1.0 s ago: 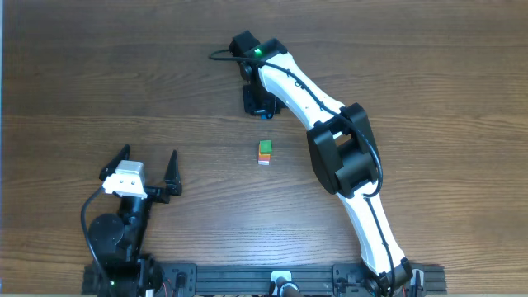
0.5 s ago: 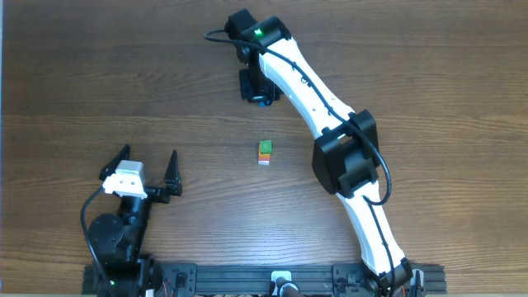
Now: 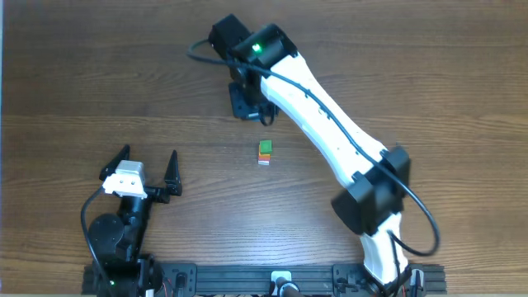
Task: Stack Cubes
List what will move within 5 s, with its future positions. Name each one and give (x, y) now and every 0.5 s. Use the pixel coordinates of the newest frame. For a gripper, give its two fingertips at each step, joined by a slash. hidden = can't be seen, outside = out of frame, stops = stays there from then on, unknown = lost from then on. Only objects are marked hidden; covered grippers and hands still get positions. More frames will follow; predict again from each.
robot's right gripper: (253, 114)/(259, 113) (261, 142)/(267, 141) (262, 144)/(267, 144) (262, 145)/(267, 145) (260, 145)/(265, 145) (257, 147)/(269, 146) (245, 144)/(275, 143) (290, 85)/(329, 89) (364, 84)/(406, 91) (371, 127)/(416, 132) (348, 152)/(392, 147)

